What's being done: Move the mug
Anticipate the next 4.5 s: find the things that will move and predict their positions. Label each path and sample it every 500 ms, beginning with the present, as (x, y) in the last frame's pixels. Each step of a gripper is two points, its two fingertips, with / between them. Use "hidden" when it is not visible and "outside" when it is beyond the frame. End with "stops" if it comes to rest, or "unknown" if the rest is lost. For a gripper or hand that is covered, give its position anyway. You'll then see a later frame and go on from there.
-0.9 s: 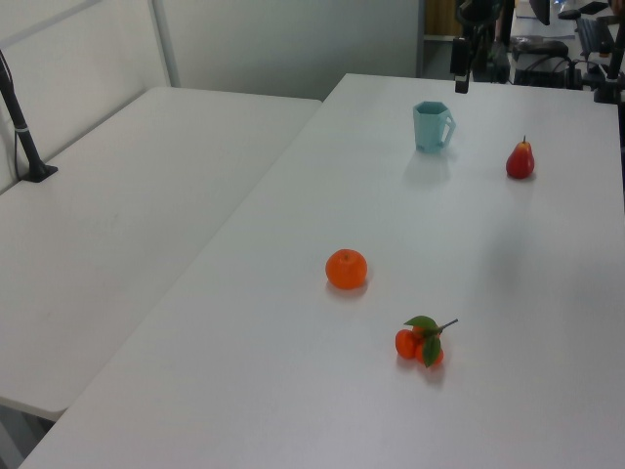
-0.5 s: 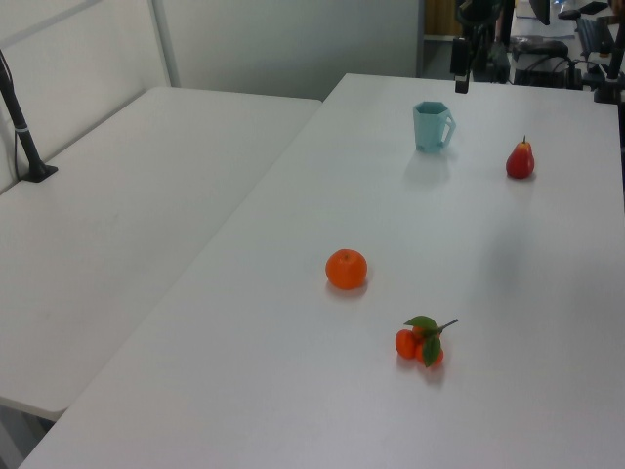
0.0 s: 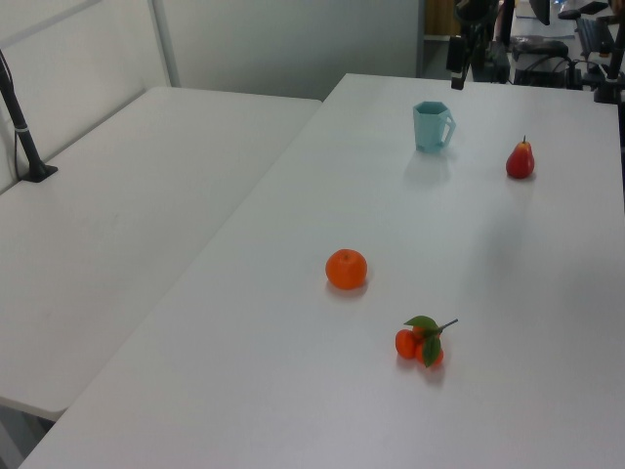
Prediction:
light blue hexagonal mug: (433, 126) (433, 126) (433, 126) (433, 126) (426, 126) (413, 137) (413, 178) (425, 203) stops
gripper: (476, 69)/(457, 88) (475, 75)/(451, 91) (476, 99)/(456, 115) (459, 128)/(442, 142) (449, 136)/(444, 140) (433, 145)/(429, 149) (440, 189)/(436, 194) (456, 217)/(449, 227) (475, 154)/(459, 180) (489, 70)/(478, 94)

